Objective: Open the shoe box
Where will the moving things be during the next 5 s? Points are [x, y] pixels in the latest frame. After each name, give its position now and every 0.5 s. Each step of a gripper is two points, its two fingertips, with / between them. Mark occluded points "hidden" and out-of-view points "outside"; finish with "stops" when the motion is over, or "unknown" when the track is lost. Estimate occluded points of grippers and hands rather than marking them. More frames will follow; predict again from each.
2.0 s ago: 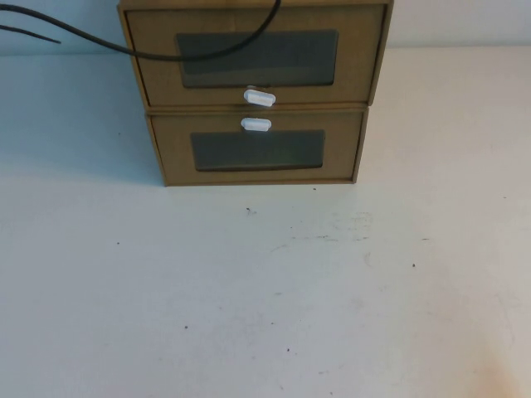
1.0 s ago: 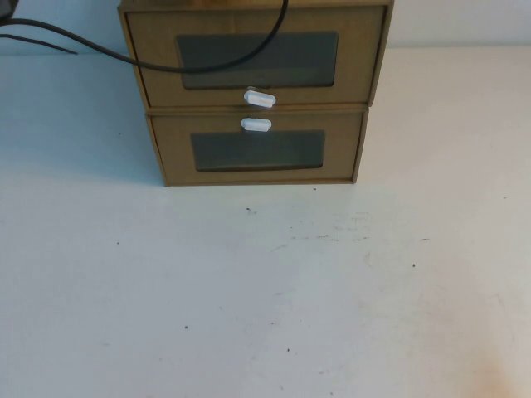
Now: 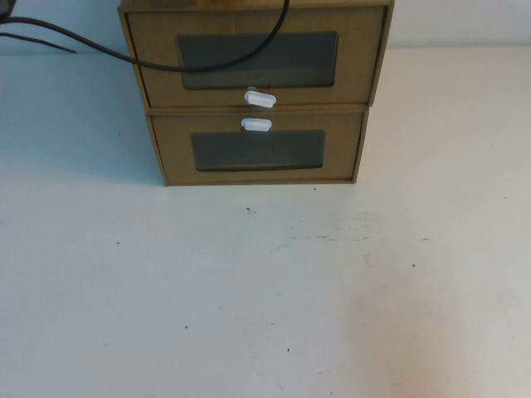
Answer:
brown cardboard shoe box drawer with window: [257, 55] [258, 57] [258, 59] [259, 60] [260, 65] stops
right gripper: outside outside outside [295, 178]/[312, 142] [268, 160]/[280, 128] [263, 146]/[273, 118] [262, 140]/[272, 113] [260, 136]/[268, 109] [259, 129]/[267, 104] [261, 124]/[268, 100] [258, 116]/[266, 93]

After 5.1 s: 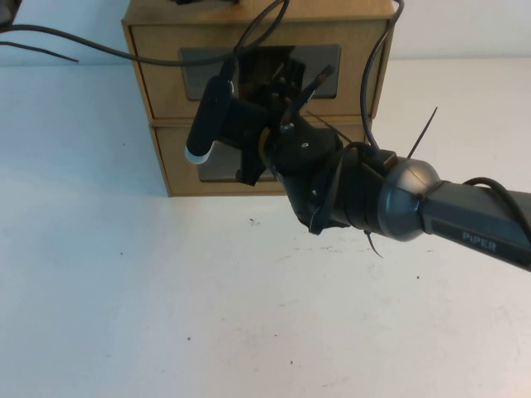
brown cardboard shoe box drawer with window: [261, 68] [261, 68] [261, 68] [261, 68] [261, 69] [261, 71] [260, 75] [256, 81] [251, 99] [254, 117] [252, 128]
right gripper: [258, 114]/[265, 91] [259, 114]/[265, 94] [260, 113]/[265, 97] [261, 112]/[265, 100] [261, 113]/[265, 102] [261, 115]/[264, 105] [257, 124]/[260, 114] [250, 135]/[251, 125] [248, 177]/[250, 167] [254, 212]/[256, 201] [252, 236]/[254, 225]

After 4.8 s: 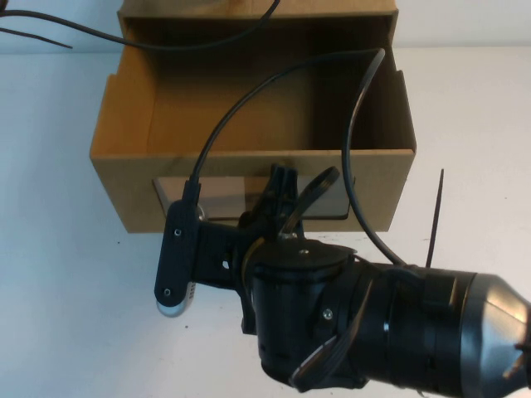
brown cardboard shoe box drawer with window: [253, 126] [250, 132] [248, 137] [245, 141] stops
left gripper: outside outside outside outside outside outside outside outside [7, 333]/[19, 337] [14, 340]/[27, 345] [14, 340]/[27, 345]
right gripper: [253, 231]/[255, 221] [252, 243]/[253, 232] [250, 255]/[252, 244] [260, 272]/[262, 246] [310, 258]/[336, 204] [358, 240]/[407, 162] outside outside outside outside outside

